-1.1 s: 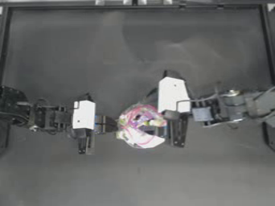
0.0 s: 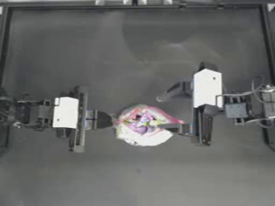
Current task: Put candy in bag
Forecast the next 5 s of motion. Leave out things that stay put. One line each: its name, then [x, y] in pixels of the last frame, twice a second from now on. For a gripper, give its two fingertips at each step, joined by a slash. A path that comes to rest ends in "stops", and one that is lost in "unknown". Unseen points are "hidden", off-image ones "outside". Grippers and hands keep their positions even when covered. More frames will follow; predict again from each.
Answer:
left gripper: [122, 120]/[122, 122] [117, 120]/[117, 121] [113, 119]/[113, 121] [112, 112]/[112, 124] [111, 105]/[110, 128] [100, 98]/[99, 126] [77, 92]/[77, 121] [61, 90]/[60, 120] [53, 91]/[52, 120] [48, 90]/[47, 120] [44, 89]/[43, 119]
right gripper: [157, 99]/[157, 126] [157, 100]/[157, 127] [158, 101]/[158, 127] [158, 101]/[159, 128] [159, 102]/[160, 129] [164, 101]/[165, 128] [175, 98]/[176, 125] [185, 94]/[186, 122] [192, 92]/[192, 120] [196, 90]/[197, 117] [206, 86]/[207, 114]

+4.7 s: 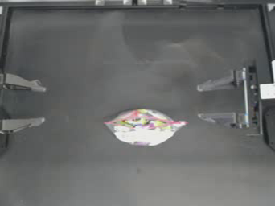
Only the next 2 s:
left gripper: [46, 90]/[45, 119] [42, 89]/[41, 119] [36, 88]/[35, 118] [28, 87]/[27, 117] [22, 85]/[21, 115]
right gripper: [198, 89]/[199, 116] [213, 85]/[214, 113] [221, 83]/[223, 112] [228, 82]/[229, 111] [233, 80]/[235, 111]

